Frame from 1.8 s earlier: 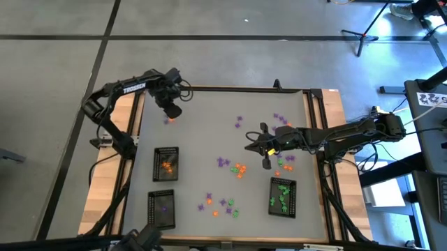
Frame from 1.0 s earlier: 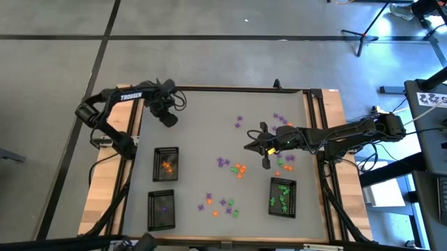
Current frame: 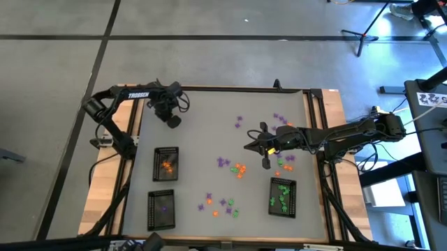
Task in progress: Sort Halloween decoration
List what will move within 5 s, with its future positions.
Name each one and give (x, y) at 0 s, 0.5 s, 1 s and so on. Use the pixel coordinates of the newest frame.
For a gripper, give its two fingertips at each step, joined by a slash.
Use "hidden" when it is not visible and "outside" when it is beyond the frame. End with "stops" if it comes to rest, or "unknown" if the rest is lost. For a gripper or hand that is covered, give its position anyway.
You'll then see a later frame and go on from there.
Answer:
robot's left gripper: (166, 121)/(166, 121) (167, 121)/(167, 121) (160, 161)/(160, 161) (158, 207)/(158, 207) (158, 203)/(160, 208) (168, 139)/(170, 145) (166, 106)/(169, 111) (166, 109)/(170, 115) (164, 114)/(168, 119) (165, 115)/(167, 117) (166, 112)/(166, 112)

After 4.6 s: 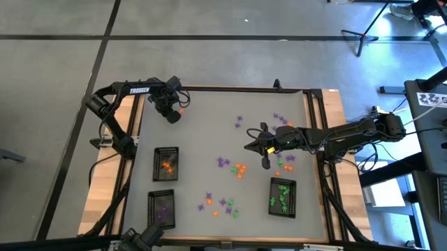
robot's left gripper: (166, 115)/(166, 116) (164, 114)/(164, 114) (163, 166)/(163, 166) (158, 212)/(158, 212) (162, 212)/(163, 216) (196, 193)/(196, 197) (202, 205)/(202, 209) (198, 204)/(197, 208) (198, 206)/(198, 210) (199, 206)/(198, 210) (199, 206)/(199, 206)

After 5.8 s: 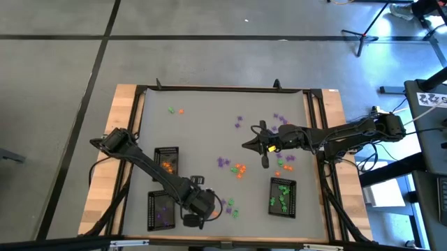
robot's left gripper: (201, 202)/(200, 204) (201, 200)/(201, 208) (202, 200)/(201, 207) (201, 202)/(201, 204) (198, 199)/(198, 199) (174, 204)/(174, 204) (164, 204)/(164, 205) (170, 197)/(171, 203) (207, 195)/(207, 201) (208, 190)/(208, 195) (208, 191)/(208, 196)

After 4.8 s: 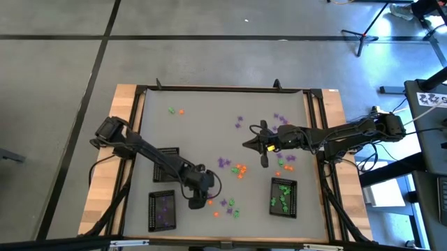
robot's left gripper: (207, 191)/(207, 195) (208, 190)/(208, 195) (211, 191)/(210, 196) (210, 193)/(209, 197) (211, 196)/(210, 198) (212, 196)/(212, 196) (211, 189)/(211, 189) (209, 187)/(208, 192) (208, 187)/(208, 189) (209, 185)/(209, 185) (176, 191)/(176, 191)

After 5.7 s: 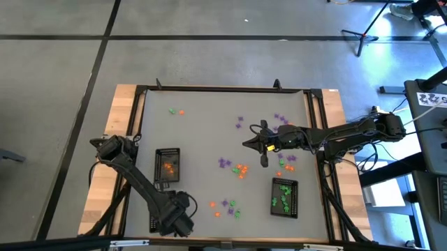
robot's left gripper: (162, 203)/(163, 206) (187, 187)/(188, 193) (206, 174)/(205, 179) (215, 149)/(215, 154) (216, 148)/(216, 153) (216, 142)/(217, 147) (216, 140)/(217, 145) (216, 140)/(217, 145) (216, 140)/(217, 144) (216, 140)/(217, 144) (221, 149)/(221, 154)
robot's right gripper: (243, 144)/(243, 144) (243, 144)/(243, 144) (243, 144)/(243, 144) (264, 125)/(264, 125) (282, 140)/(282, 139) (292, 146)/(292, 146) (290, 157)/(292, 154) (294, 161)/(300, 156) (291, 160)/(294, 157) (286, 153)/(287, 152) (251, 152)/(251, 152)

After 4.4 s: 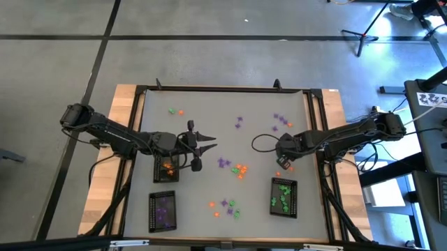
purple bat decoration: hidden hidden hidden (229, 160) (228, 160) (228, 160) (205, 175) (181, 191) (162, 204) (163, 210) (163, 212)
robot's left gripper: (216, 140)/(217, 144) (219, 147)/(219, 152) (229, 150)/(229, 155) (233, 149)/(233, 158) (233, 152)/(232, 159) (233, 156)/(233, 156) (217, 154)/(217, 154) (173, 184)/(173, 184) (161, 197)/(161, 197) stops
robot's right gripper: (288, 154)/(289, 154) (258, 152)/(258, 151) (239, 154)/(239, 153) (233, 160)/(233, 159) (232, 159)/(232, 158) (232, 159)/(232, 157) (236, 164)/(236, 153) (235, 163)/(235, 152) stops

